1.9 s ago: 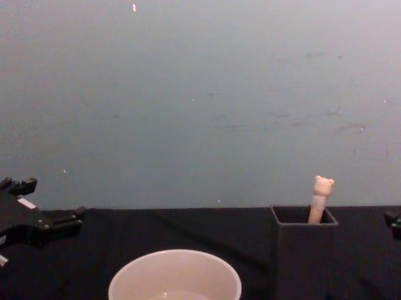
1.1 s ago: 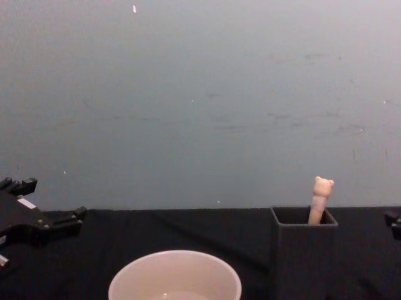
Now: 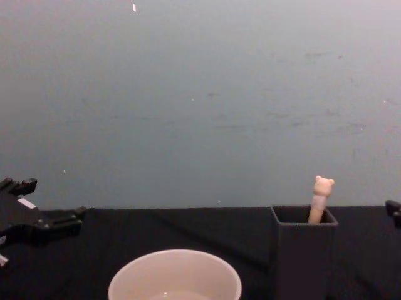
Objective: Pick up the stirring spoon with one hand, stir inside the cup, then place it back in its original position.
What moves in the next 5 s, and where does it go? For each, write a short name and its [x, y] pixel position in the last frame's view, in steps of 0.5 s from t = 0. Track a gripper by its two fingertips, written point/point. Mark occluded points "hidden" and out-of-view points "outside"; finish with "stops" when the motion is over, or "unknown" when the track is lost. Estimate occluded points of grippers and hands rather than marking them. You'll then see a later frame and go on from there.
robot's right gripper: [393, 206]/outside [385, 199]/outside [344, 208]/[379, 187] [312, 202]/[347, 184] [299, 196]/[334, 182] [297, 197]/[332, 184] [298, 196]/[333, 184] [298, 196]/[332, 184] [305, 193]/[324, 186] [312, 191]/[321, 188] [312, 191]/[321, 188]

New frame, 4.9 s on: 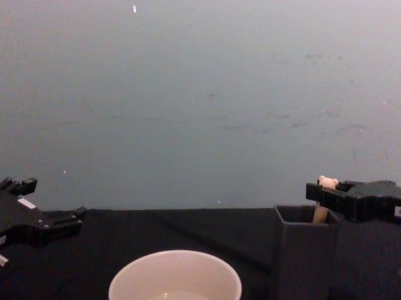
metal spoon with bear-topped beige handle: [314, 235] [315, 221] [314, 199] [311, 160] [299, 132] [267, 136] [232, 177] [209, 222] [188, 250] [166, 257] [161, 247]
robot's right gripper: [312, 191]/[321, 188] [312, 183]/[321, 181] [316, 148]/[324, 147] [319, 107]/[327, 108] [315, 69]/[323, 70] [276, 74]/[284, 76] [235, 109]/[243, 109] [205, 162]/[213, 159] [185, 188]/[194, 184] [150, 208]/[160, 202] [146, 187]/[155, 182]

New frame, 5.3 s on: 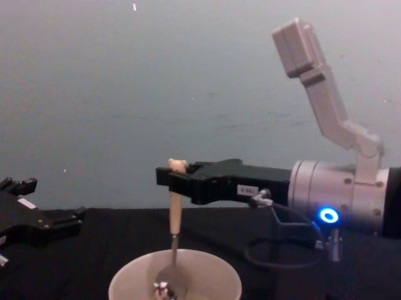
metal spoon with bear-topped beige handle: [174, 231] [209, 239] [205, 249] [172, 254] [163, 243] [181, 233] [209, 244] [192, 259] [191, 257] [198, 250] [203, 249]
robot's right gripper: [164, 174]/[173, 171] [207, 178]/[215, 175] [204, 187]/[212, 183] [161, 193]/[171, 189] [147, 181]/[157, 177] [172, 173]/[181, 171] [205, 183]/[214, 180] [186, 204]/[195, 200] [154, 193]/[164, 190] [171, 185]/[180, 181] [196, 195]/[205, 191]

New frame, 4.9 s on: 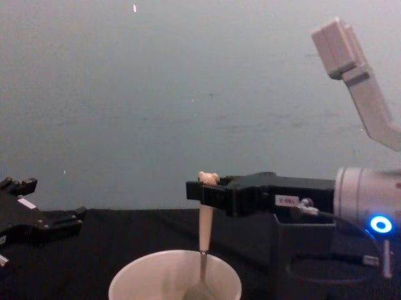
metal spoon with bear-topped beige handle: [204, 245] [200, 262] [172, 255] [189, 239] [207, 228] [226, 190] [259, 154] [290, 139] [309, 150] [313, 180] [306, 211]
robot's right gripper: [192, 189]/[201, 185] [188, 203]/[197, 199] [161, 197]/[171, 193] [181, 182]/[191, 180] [200, 175]/[209, 173] [224, 127]/[233, 128] [263, 88]/[272, 91] [302, 76]/[310, 81] [326, 82]/[334, 87] [317, 128]/[325, 130] [305, 163]/[314, 164]

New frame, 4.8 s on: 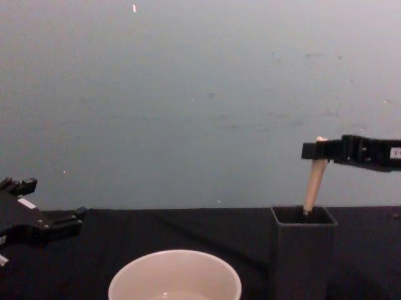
metal spoon with bear-topped beige handle: [307, 205] [304, 220] [305, 228] [307, 232] [308, 234] stops
robot's right gripper: [308, 153]/[317, 155] [303, 172]/[312, 173] [303, 184]/[311, 184] [306, 189]/[314, 189] [306, 191]/[315, 191] [306, 190]/[315, 190] [298, 189]/[318, 190] [291, 182]/[327, 184] [322, 113]/[368, 115] [355, 185]/outside [357, 224]/outside

